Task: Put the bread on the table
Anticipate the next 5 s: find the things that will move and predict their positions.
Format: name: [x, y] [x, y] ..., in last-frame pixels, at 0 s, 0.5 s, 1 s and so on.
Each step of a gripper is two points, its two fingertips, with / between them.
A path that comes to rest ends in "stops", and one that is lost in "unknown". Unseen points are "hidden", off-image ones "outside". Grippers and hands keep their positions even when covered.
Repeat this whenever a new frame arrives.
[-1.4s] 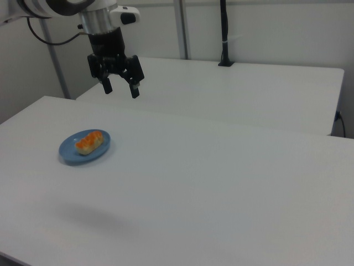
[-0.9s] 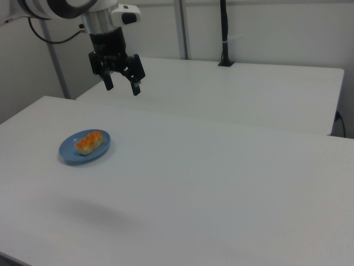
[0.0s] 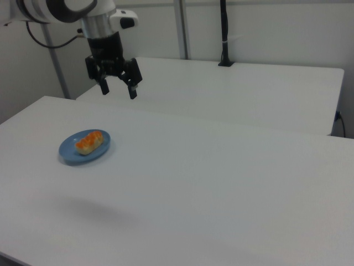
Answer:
golden bread roll: [90, 142] [90, 142] [90, 142] [90, 142] [89, 142] [89, 142] [89, 143] [89, 148] [89, 156] [89, 186] [91, 202]
gripper: [134, 97]/[108, 93] [126, 111]/[101, 108] [104, 119]/[86, 111] [96, 132]/[79, 123] [87, 136]/[72, 127] [90, 145]/[75, 136] [89, 152]/[80, 148] [90, 142]/[83, 140] [90, 167]/[80, 167] [90, 198]/[79, 198] [95, 200]/[77, 200]

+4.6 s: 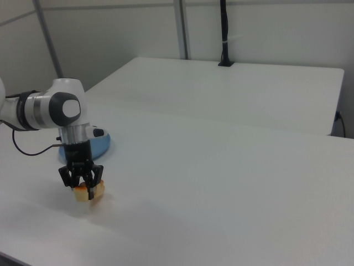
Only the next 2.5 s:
golden bread roll: [89, 189] [91, 203] stops
gripper: [90, 199]/[80, 199] [96, 199]/[76, 199] [96, 196]/[71, 196] [111, 129]/[87, 124] [134, 98]/[112, 92] [140, 97]/[116, 92]

